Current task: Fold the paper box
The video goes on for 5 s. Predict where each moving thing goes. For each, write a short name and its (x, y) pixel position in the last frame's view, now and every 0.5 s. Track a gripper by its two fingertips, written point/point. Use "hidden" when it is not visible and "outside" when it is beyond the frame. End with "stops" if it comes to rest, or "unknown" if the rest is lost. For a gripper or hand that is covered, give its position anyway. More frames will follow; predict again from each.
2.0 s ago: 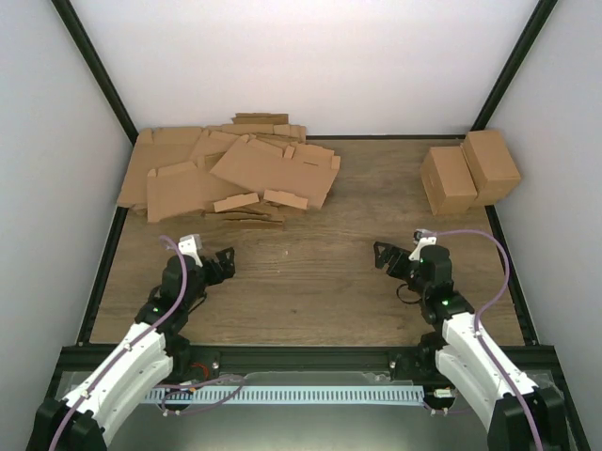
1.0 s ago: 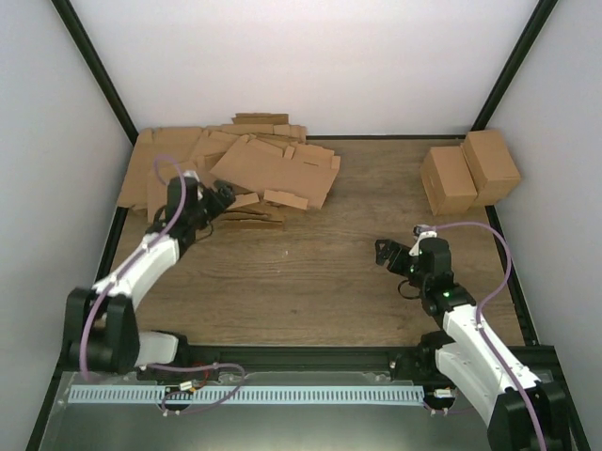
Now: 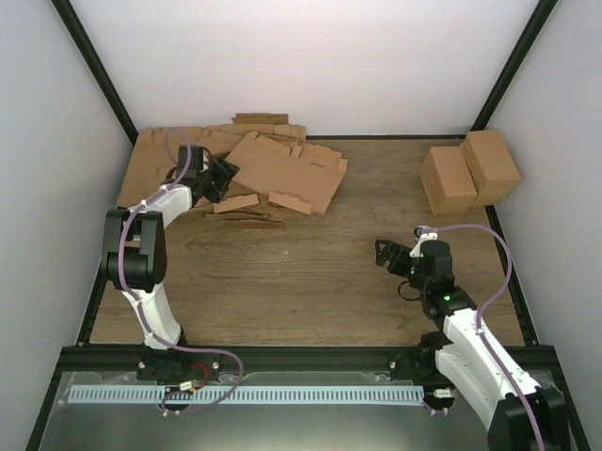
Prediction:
flat brown cardboard box blank: (283, 173) (284, 174) (272, 192) (270, 230) (273, 258) (275, 259) (280, 259) (288, 259) (303, 264) (300, 256) (296, 253)
robot's left gripper: (226, 186)/(236, 167) (234, 176)/(234, 176) (220, 189)/(220, 188) (213, 253)/(213, 252) (217, 270)/(217, 270) (218, 273)/(218, 273) (205, 281)/(218, 260) (201, 273)/(221, 252) (206, 271)/(226, 252) (217, 273)/(237, 256) (233, 260)/(246, 253)
robot's right gripper: (376, 242)/(403, 251) (376, 242)/(403, 252) (354, 226)/(372, 236) (350, 255)/(360, 266) (332, 277)/(344, 288) (325, 278)/(332, 284) (330, 268)/(330, 268) (339, 262)/(340, 262) (362, 265)/(362, 265) (357, 253)/(357, 253) (348, 249)/(349, 249)

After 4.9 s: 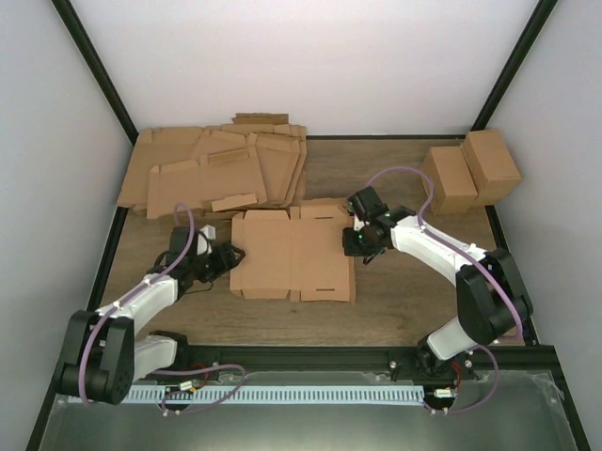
flat brown cardboard box blank: (294, 253) (307, 252) (304, 265) (303, 274) (301, 277) (292, 288) (306, 274) (309, 274) (309, 273) (309, 273) (317, 279)
robot's left gripper: (230, 262)/(244, 253) (253, 264)/(253, 263) (266, 300)/(267, 300) (275, 300)/(290, 296) (235, 266)/(257, 250) (216, 231)/(243, 216) (225, 233)/(253, 224) (243, 234)/(269, 228) (263, 219)/(285, 220) (268, 219)/(290, 223) (269, 215)/(292, 220)
robot's right gripper: (349, 249)/(349, 249) (356, 242)/(356, 242) (336, 231)/(336, 231) (315, 233)/(315, 233) (314, 235)/(314, 234) (293, 258)/(294, 256) (291, 264)/(310, 242) (310, 239)/(344, 230) (356, 265)/(381, 275) (359, 273)/(379, 284) (376, 274)/(378, 274)

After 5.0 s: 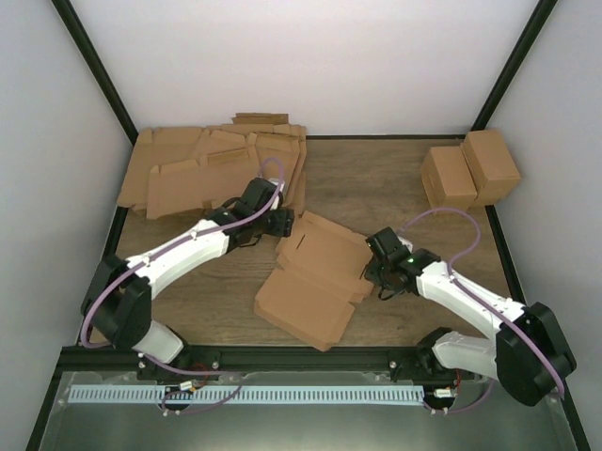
flat brown cardboard box blank: (317, 279) (296, 282) (286, 284) (285, 287) (287, 291) (289, 295) (293, 287) (306, 298) (310, 296) (310, 287) (314, 295)
robot's left gripper: (269, 213)/(292, 218) (271, 195)/(299, 206) (273, 208)/(292, 234) (264, 211)/(276, 235) (275, 230)/(275, 230) (280, 242)/(280, 242) (277, 235)/(277, 235) (288, 250)/(288, 250) (288, 248)/(288, 248) (292, 241)/(292, 241) (300, 248)/(301, 248)
robot's right gripper: (379, 274)/(379, 274) (350, 250)/(350, 250) (341, 250)/(341, 250) (336, 250)/(336, 250) (337, 249)/(337, 249) (328, 246)/(345, 242) (330, 261)/(349, 259) (326, 270)/(338, 273) (326, 267)/(339, 271) (331, 282)/(341, 286) (333, 289)/(339, 292)

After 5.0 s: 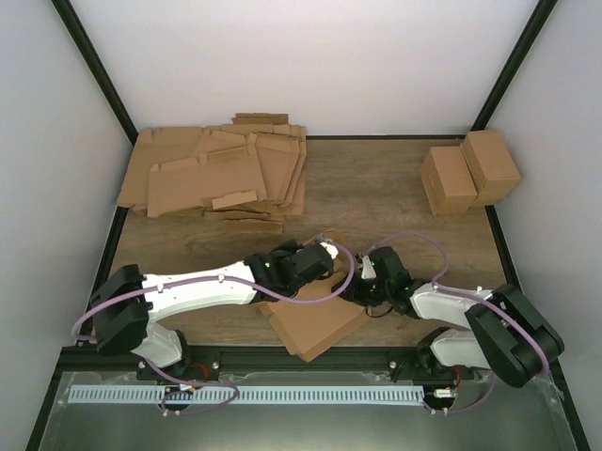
flat brown cardboard box blank: (314, 295) (315, 296) (332, 321) (331, 322) (332, 324) (334, 319) (338, 309) (335, 306) (333, 304) (332, 304) (331, 312)
robot's left gripper: (300, 248)/(301, 248) (304, 252)/(304, 253) (305, 267)/(305, 268) (305, 269)/(305, 269) (310, 269)/(311, 269) (314, 267)/(315, 268) (315, 252)/(338, 284) (281, 227)/(313, 241) (296, 260)/(320, 270) (303, 269)/(319, 276) (305, 278)/(319, 285)
robot's right gripper: (333, 289)/(339, 292) (332, 289)/(338, 291) (332, 278)/(340, 281) (333, 256)/(339, 264) (323, 247)/(328, 256) (325, 251)/(327, 255) (326, 251)/(327, 251) (326, 251)/(326, 251) (325, 250)/(325, 250) (324, 252)/(324, 252) (327, 259)/(327, 259)

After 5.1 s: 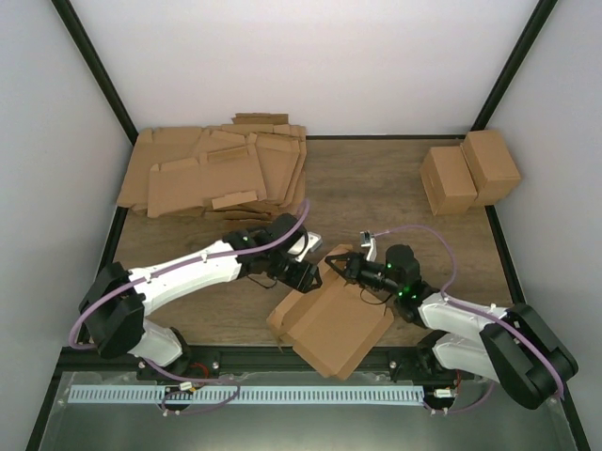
flat brown cardboard box blank: (331, 313) (332, 314) (333, 315) (335, 315) (342, 318) stops
robot's left gripper: (305, 277)/(320, 284) (304, 275)/(323, 285) (298, 267)/(318, 275) (305, 280)/(315, 284) (312, 283)/(323, 289) (317, 285)/(328, 292) (320, 287)/(330, 293) stops
robot's right gripper: (327, 259)/(327, 259) (329, 260)/(329, 260) (331, 261)/(332, 261) (331, 262)/(333, 263) (336, 264)/(347, 267) (342, 254)/(362, 259) (351, 236)/(375, 241) (371, 229)/(392, 236) (371, 239)/(380, 244) (367, 255)/(374, 258) (368, 260)/(377, 260)

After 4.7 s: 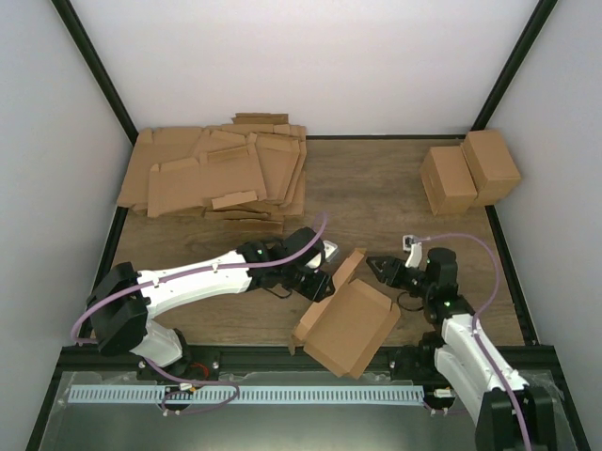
flat brown cardboard box blank: (344, 317) (345, 316) (347, 313) (348, 312) (348, 311) (342, 309) (333, 307) (328, 303) (328, 304) (330, 302) (321, 286)
robot's left gripper: (322, 285)/(332, 291) (321, 283)/(332, 289) (322, 281)/(333, 287) (320, 279)/(331, 285) (318, 277)/(329, 283) (309, 267)/(333, 279) (302, 262)/(328, 275) (281, 257)/(302, 266) (274, 268)/(292, 273) (278, 276)/(286, 279) (288, 255)/(288, 255)
robot's right gripper: (368, 259)/(377, 262) (362, 263)/(371, 262) (356, 259)/(368, 256) (349, 256)/(357, 252) (351, 254)/(352, 252) (353, 249)/(354, 249) (355, 249)/(356, 249) (353, 251)/(359, 247) (353, 251)/(359, 247) (352, 253)/(359, 249) (352, 246)/(359, 243)

